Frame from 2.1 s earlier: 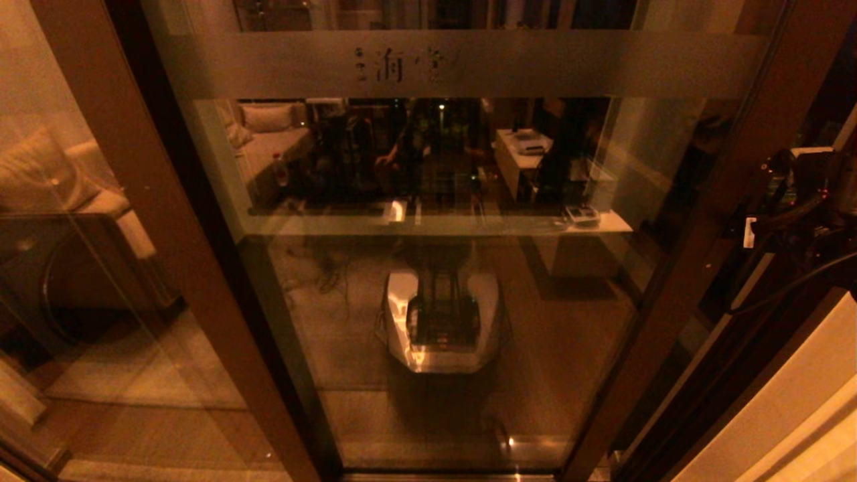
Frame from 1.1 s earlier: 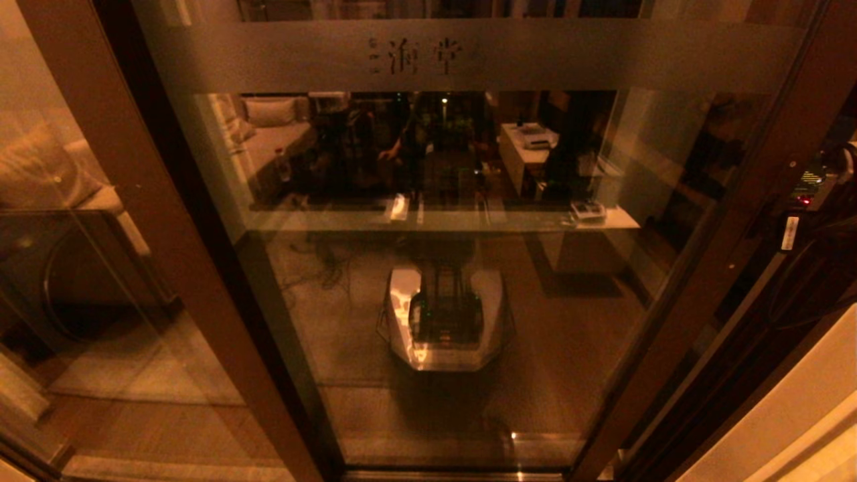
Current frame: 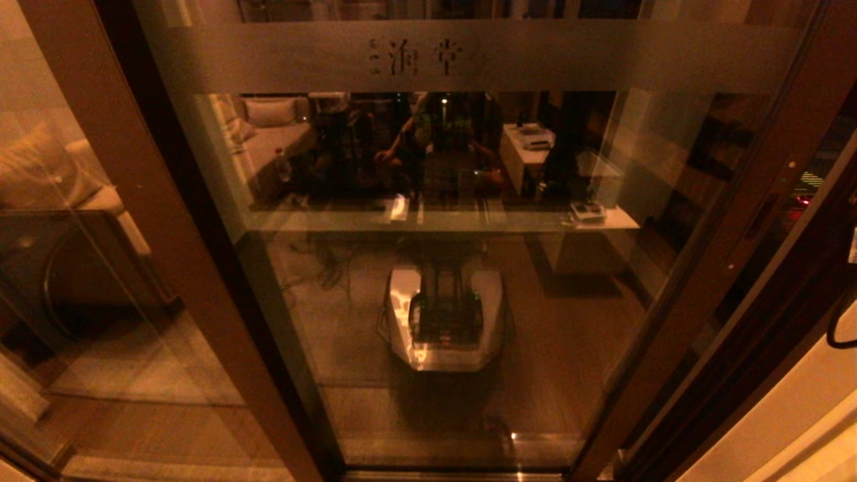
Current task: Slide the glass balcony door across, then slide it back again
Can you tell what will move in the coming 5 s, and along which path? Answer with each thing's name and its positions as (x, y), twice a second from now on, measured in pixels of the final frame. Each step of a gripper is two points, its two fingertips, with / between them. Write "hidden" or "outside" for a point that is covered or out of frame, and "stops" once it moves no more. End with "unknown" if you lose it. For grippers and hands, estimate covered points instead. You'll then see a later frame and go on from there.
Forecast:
sliding glass balcony door: (466, 208) (466, 208) (466, 208) (466, 208) (466, 208) (466, 209) (470, 210) (477, 210) (485, 210) stops
right gripper: (825, 245)/(834, 232) (785, 250)/(793, 240) (771, 235)/(781, 225) (765, 226)/(775, 216) (759, 223)/(769, 212) (752, 222)/(762, 212) (754, 222)/(765, 212) (765, 223)/(776, 212) (778, 224)/(789, 213) (787, 222)/(797, 211) outside

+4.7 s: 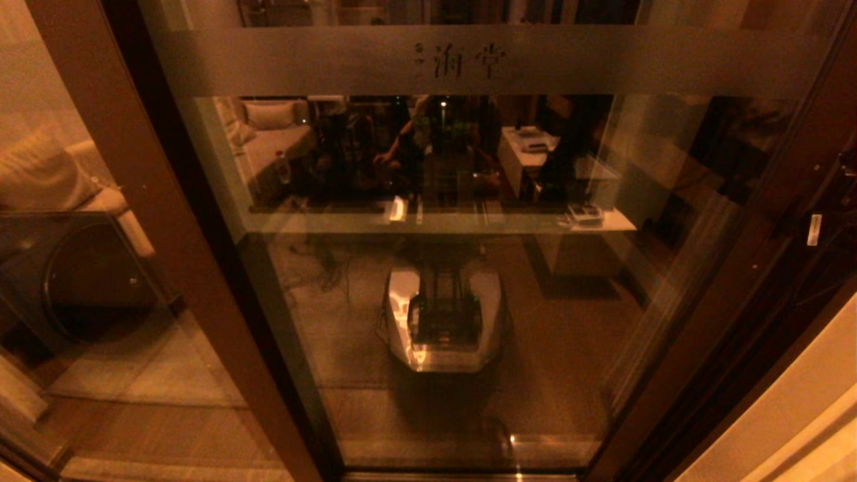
right gripper: (790, 221)/(801, 210) outside outside outside (793, 229)/(802, 218) (786, 226)/(796, 215) (781, 224)/(790, 213) (776, 222)/(786, 212) stops

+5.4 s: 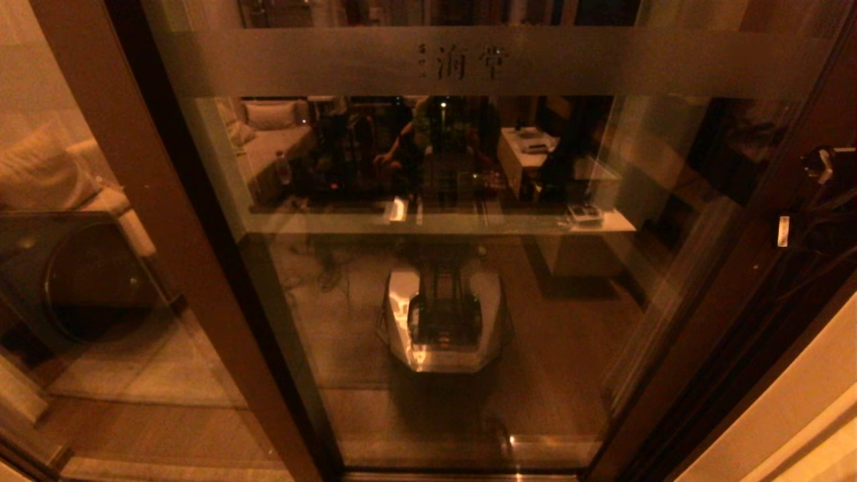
sliding glass balcony door: (489, 210) (500, 211) (512, 211) (524, 210) stops
right gripper: (771, 221)/(781, 210) (784, 219)/(794, 208) (798, 217)/(807, 206) (810, 217)/(820, 206) outside outside outside outside outside outside outside

